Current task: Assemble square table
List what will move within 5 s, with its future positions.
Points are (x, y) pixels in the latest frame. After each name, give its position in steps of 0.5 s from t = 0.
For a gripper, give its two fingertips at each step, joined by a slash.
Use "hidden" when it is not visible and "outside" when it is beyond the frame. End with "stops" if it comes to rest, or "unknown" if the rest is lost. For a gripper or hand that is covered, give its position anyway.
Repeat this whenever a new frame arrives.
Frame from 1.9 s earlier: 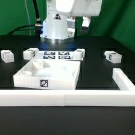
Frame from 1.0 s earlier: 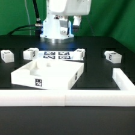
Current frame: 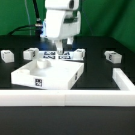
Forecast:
white square tabletop: (48, 74) (48, 73) (48, 73) (48, 72) (52, 73) (63, 75) (77, 78) (89, 80) (90, 81) (92, 81) (92, 81)
gripper: (60, 54)/(67, 51) (59, 68)/(66, 63) (62, 66)/(64, 65) (62, 66)/(63, 65) (68, 66)/(68, 66) (76, 68)/(76, 68) (84, 71)/(84, 70) (87, 72)/(86, 71) (90, 72)/(89, 72) (90, 74)/(88, 71) (91, 75)/(88, 70)

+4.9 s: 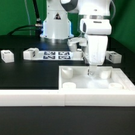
gripper: (91, 75)/(88, 70) (91, 75)/(88, 70) (93, 65)/(94, 60) (106, 57)/(113, 54) (113, 56)/(126, 54) (116, 55)/(129, 54) (113, 50)/(126, 50) (115, 54)/(128, 53) (115, 55)/(129, 55) (114, 55)/(128, 55) (110, 56)/(124, 57)

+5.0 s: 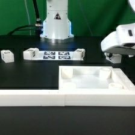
white table leg: (113, 57) (113, 57) (114, 56) (111, 50) (112, 38) (105, 34) (98, 29) (99, 33) (105, 38) (115, 44) (119, 52)
gripper: (110, 56)/(124, 57) (113, 57)/(121, 58) (114, 57)/(120, 57) (110, 51)/(118, 51) (110, 38)/(119, 38) (100, 25)/(110, 24) (91, 23)/(102, 21) (95, 21)/(107, 20) (90, 23)/(102, 23) (112, 33)/(125, 33) (116, 40)/(128, 39)

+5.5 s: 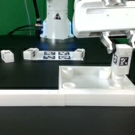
white table leg: (121, 62) (120, 67) (118, 71) (117, 71) (117, 71) (117, 71) (117, 71) (117, 71) (117, 72) (117, 72) (118, 73)
gripper: (115, 51)/(127, 50) (114, 56)/(126, 55) (112, 61)/(123, 61) (109, 62)/(126, 61) (105, 62)/(130, 61) (103, 63)/(129, 61) (105, 62)/(132, 59) (108, 69)/(134, 65) (112, 68)/(125, 67) (112, 69)/(123, 70) (112, 69)/(119, 71)

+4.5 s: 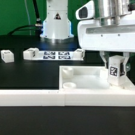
gripper: (112, 69)/(123, 70) (112, 69)/(119, 71) (105, 69)/(131, 69) (102, 69)/(129, 66) (109, 68)/(122, 67) (112, 67)/(122, 69) (117, 67)/(121, 71) (106, 67)/(130, 70) (103, 68)/(131, 68) (109, 68)/(126, 68) (111, 67)/(123, 69)

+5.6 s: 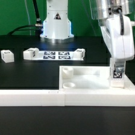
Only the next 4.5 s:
gripper: (117, 67)/(119, 71) (112, 66)/(133, 70) (106, 68)/(134, 68) (110, 69)/(127, 69) (111, 68)/(123, 70) (116, 68)/(121, 72) (112, 68)/(122, 74) (105, 69)/(128, 74) (108, 68)/outside (113, 69)/(126, 70)

